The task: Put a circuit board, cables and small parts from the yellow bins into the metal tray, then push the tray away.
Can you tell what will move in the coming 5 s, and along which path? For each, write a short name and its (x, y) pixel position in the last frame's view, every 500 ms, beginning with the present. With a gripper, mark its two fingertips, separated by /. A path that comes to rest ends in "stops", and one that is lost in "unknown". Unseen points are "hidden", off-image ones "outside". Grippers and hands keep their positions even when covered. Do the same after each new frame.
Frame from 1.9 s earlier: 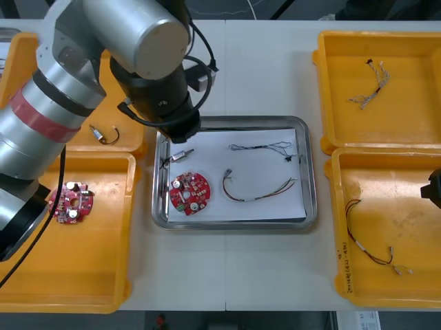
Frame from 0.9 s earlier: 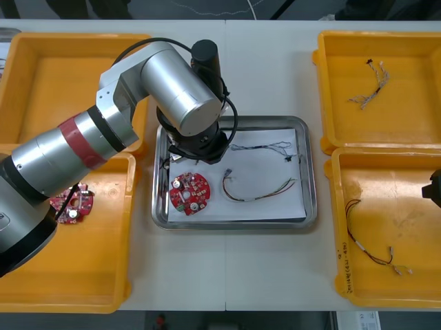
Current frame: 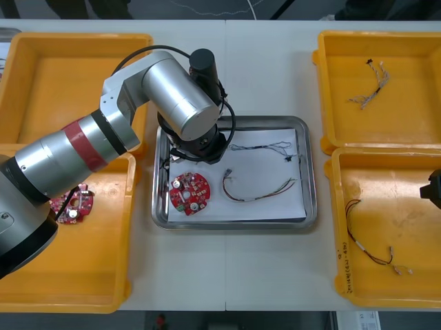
left gripper: (200, 151)/(207, 155) (195, 149)/(213, 159) (181, 136)/(200, 145) (166, 119)/(182, 127) (127, 102)/(140, 109) (92, 97)/(100, 104) (64, 117)/(65, 125) (48, 131)/(45, 140) (37, 134)/(35, 144) (46, 139)/(45, 148) (48, 154)/(47, 163)
right gripper: (420, 188)/(421, 198) (420, 188)/(420, 198) (417, 186)/(418, 197) (415, 185)/(416, 195) (383, 185)/(386, 195) (327, 189)/(333, 198) (269, 205)/(275, 214) (243, 221)/(248, 230) (236, 232)/(238, 243) (233, 228)/(235, 239) (232, 224)/(234, 232)

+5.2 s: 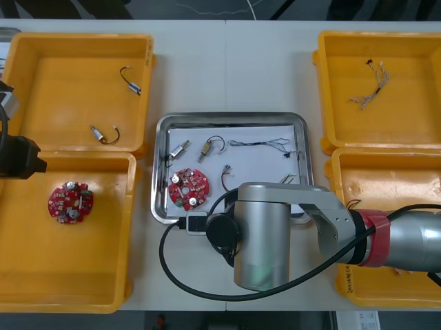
small brass motor with wire: (208, 146) (209, 131) (210, 105) (213, 86) (211, 75) (213, 64) (215, 52) stops
metal tray: (232, 168) (234, 151) (234, 122) (237, 102) (233, 90) (234, 79) (235, 69) stops
small silver motor with wire: (177, 152) (178, 136) (178, 111) (183, 91) (182, 78) (184, 67) (187, 55) stops
round red circuit board: (189, 188) (190, 171) (191, 143) (194, 121) (192, 108) (194, 96) (196, 85) stops
grey cable: (265, 145) (265, 129) (264, 104) (266, 86) (262, 75) (264, 65) (265, 55) (265, 53) (265, 53) hidden hidden
multicoloured cable: (255, 185) (256, 167) (256, 138) (258, 118) (254, 105) (255, 95) (256, 85) stops
right gripper: (232, 222)/(234, 228) (232, 203)/(233, 209) (229, 171)/(231, 177) (226, 147)/(228, 153) (223, 133)/(224, 139) (227, 121)/(229, 127) (231, 110)/(233, 116) (229, 106)/(231, 117) (228, 117)/(231, 127) (256, 143)/(262, 153) (318, 153)/(322, 163)

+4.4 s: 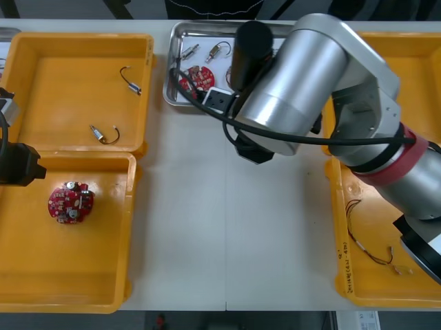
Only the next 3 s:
right gripper: (244, 141)/(249, 151) (305, 151)/(310, 161) (367, 161)/(370, 172) (428, 171)/(431, 182) (428, 175)/(430, 186) (429, 180)/(430, 190) (429, 183)/(430, 193)

